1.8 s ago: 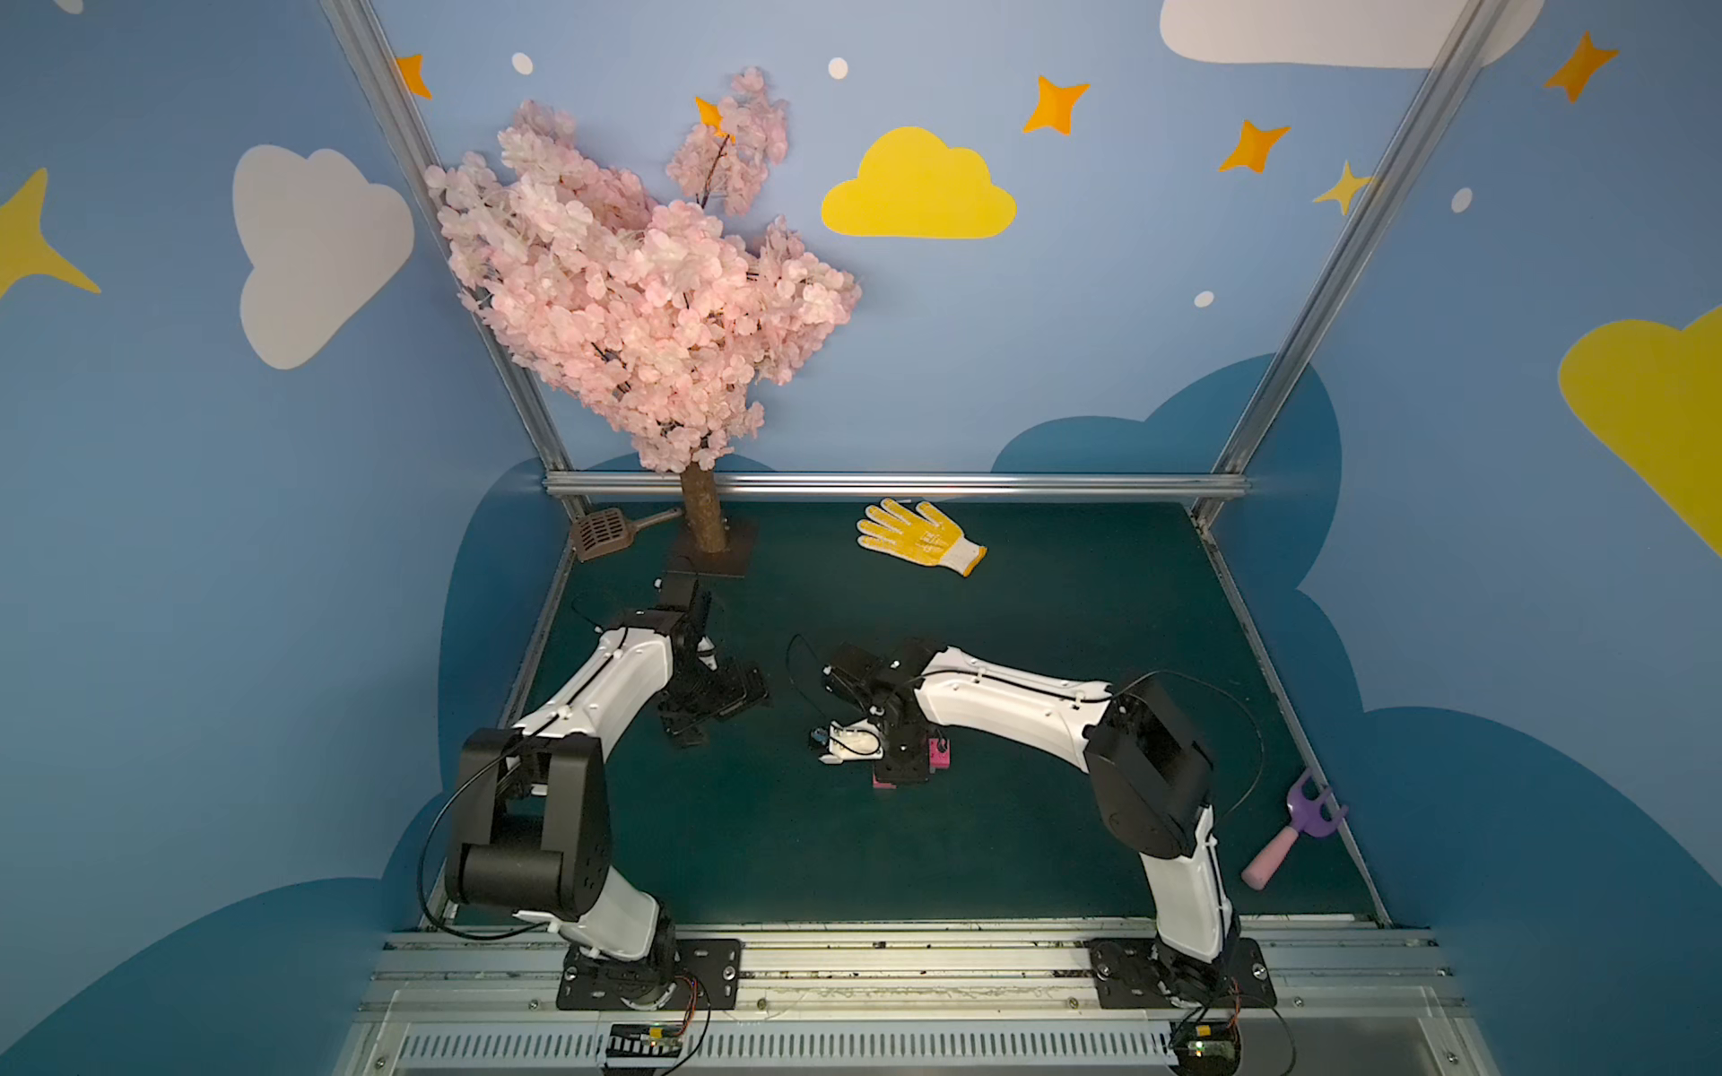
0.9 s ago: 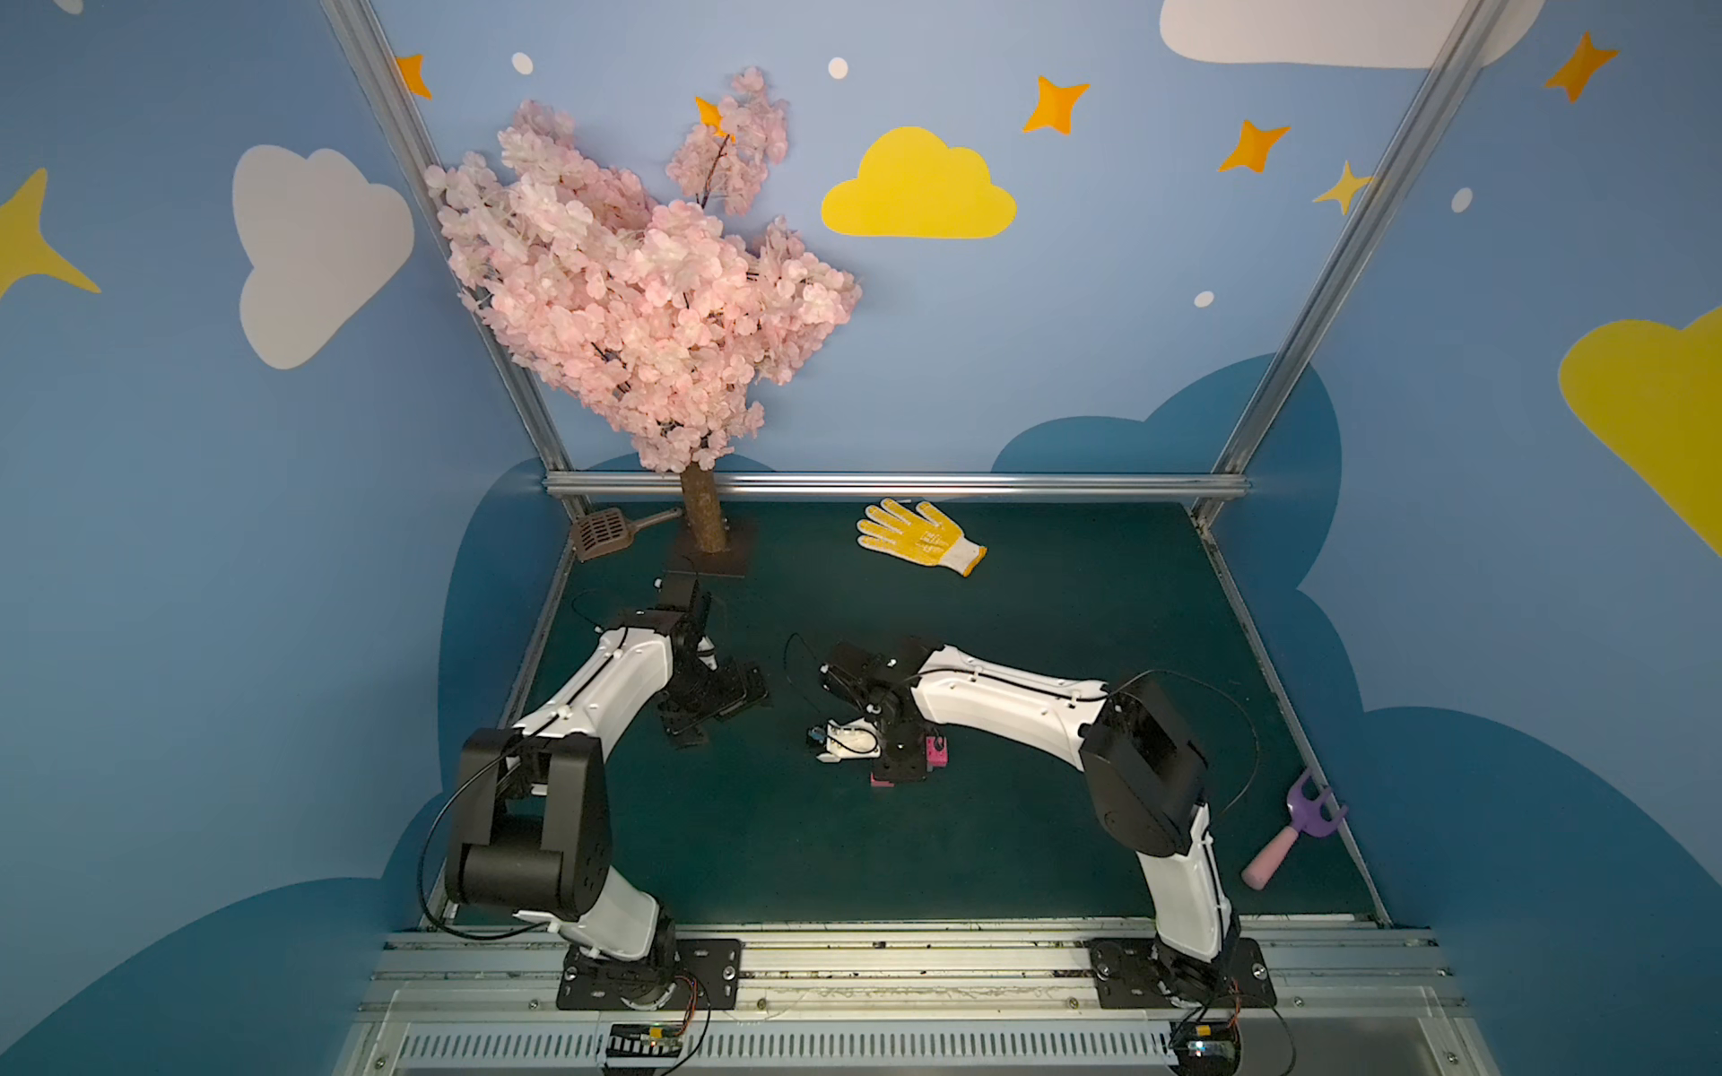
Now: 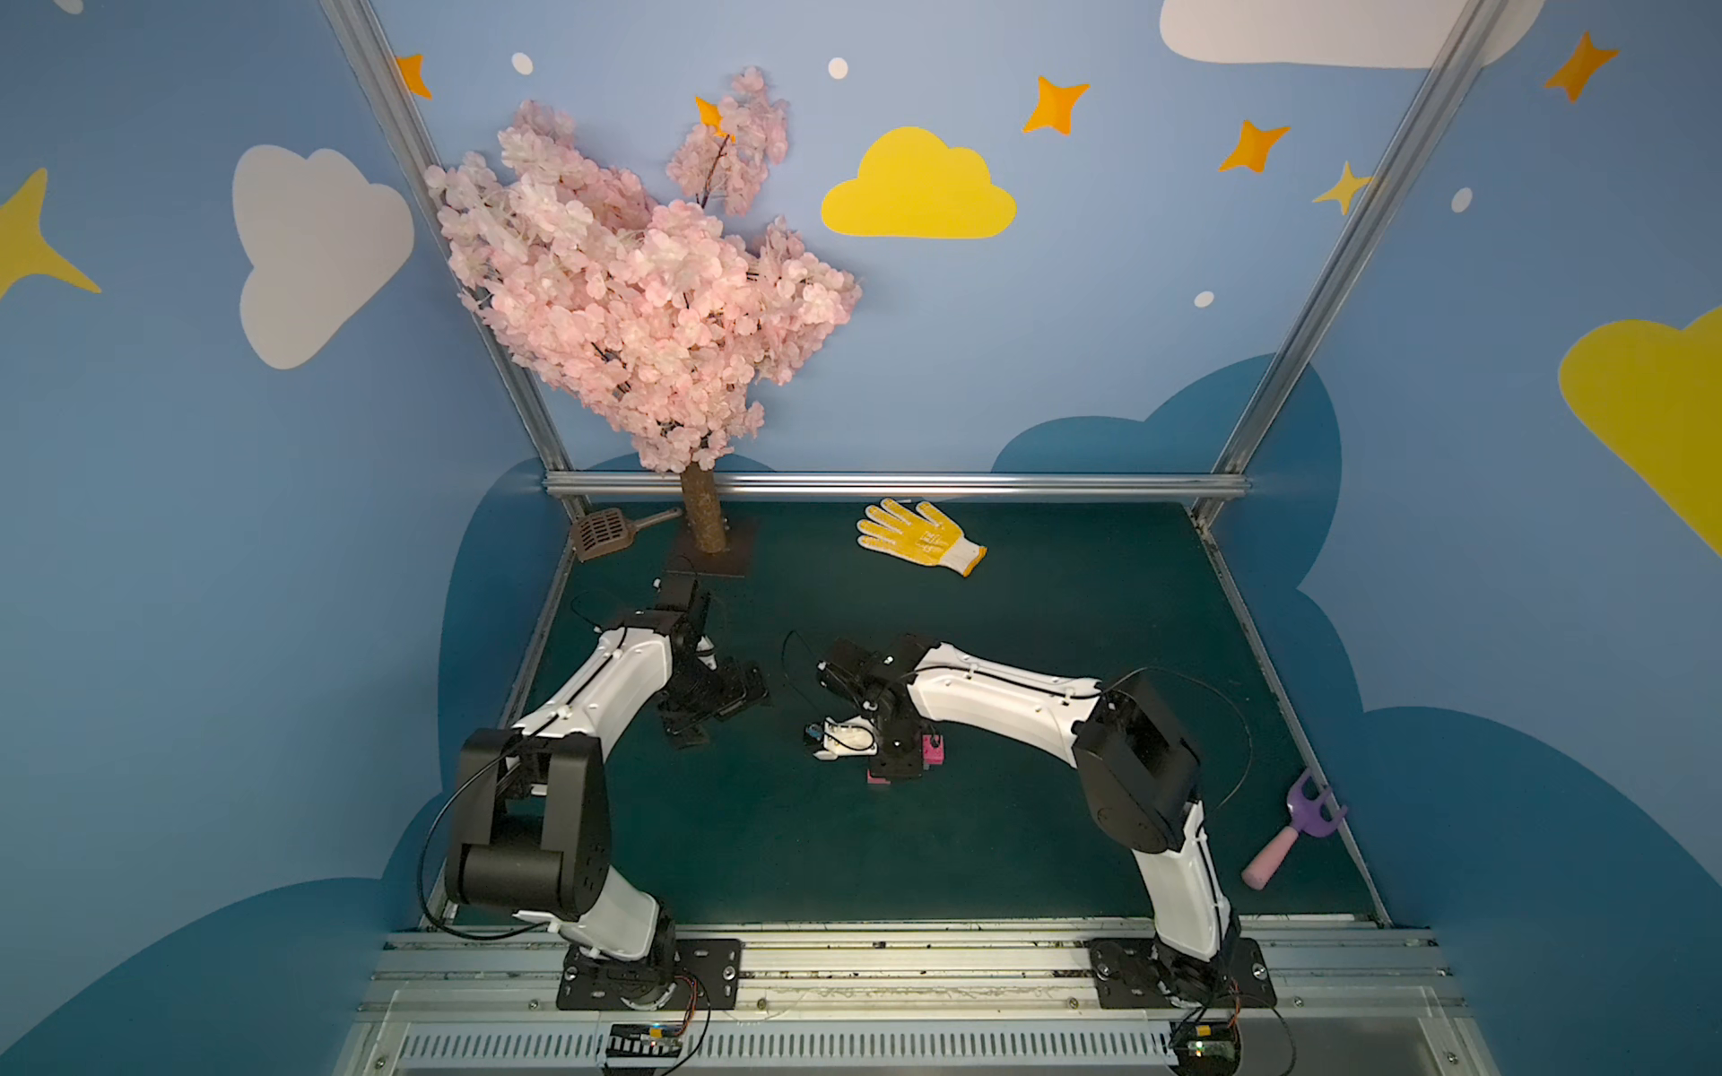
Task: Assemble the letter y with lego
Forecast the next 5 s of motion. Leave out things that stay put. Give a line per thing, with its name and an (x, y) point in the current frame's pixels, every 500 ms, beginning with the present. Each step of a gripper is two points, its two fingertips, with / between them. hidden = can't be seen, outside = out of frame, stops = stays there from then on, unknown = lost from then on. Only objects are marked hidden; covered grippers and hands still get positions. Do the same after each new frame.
multicolored lego assembly: (912, 753) (912, 753) (915, 749) (917, 742) (916, 731) (901, 716) (899, 724) (899, 726) (902, 731) stops
pink lego brick: (880, 772) (880, 772) (877, 764) (874, 751) (871, 722) (861, 697) (861, 707) (864, 710) (867, 711) stops
right gripper: (907, 767)/(904, 742) (907, 767)/(904, 742) (910, 762)/(907, 738) (913, 751)/(911, 728) (917, 725)/(917, 704) (904, 711)/(907, 689) (904, 721)/(907, 699) (907, 721)/(909, 699) (912, 727)/(912, 699) (917, 733)/(914, 699) (953, 720)/(945, 689)

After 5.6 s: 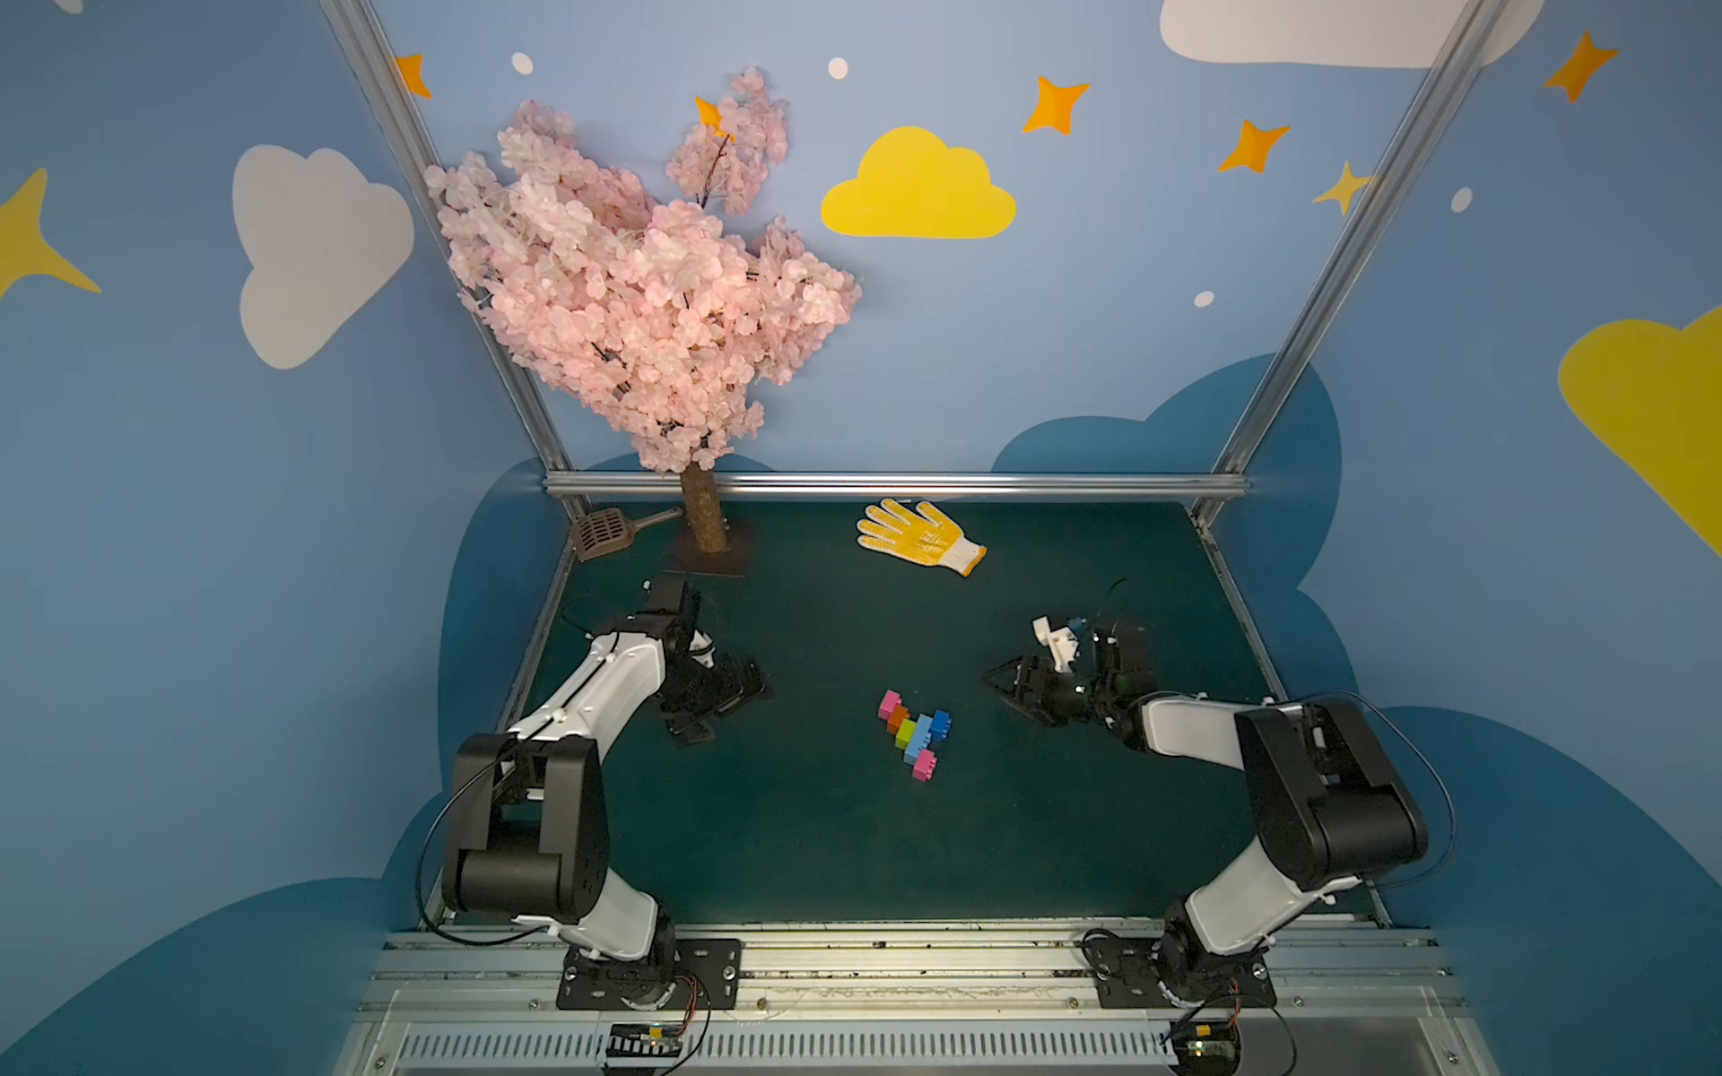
left gripper: (770, 689)/(710, 740) (752, 668)/(728, 716) (710, 655)/(741, 689) (615, 682)/(724, 676) (624, 675)/(726, 668) (623, 669)/(725, 661) (626, 669)/(726, 661) (627, 670)/(728, 662) (629, 674)/(738, 668) stops
right gripper: (1006, 699)/(990, 672) (1095, 698)/(1094, 668) (1155, 702)/(1175, 672) (1129, 684)/(1184, 667) (1099, 662)/(1186, 652) stops

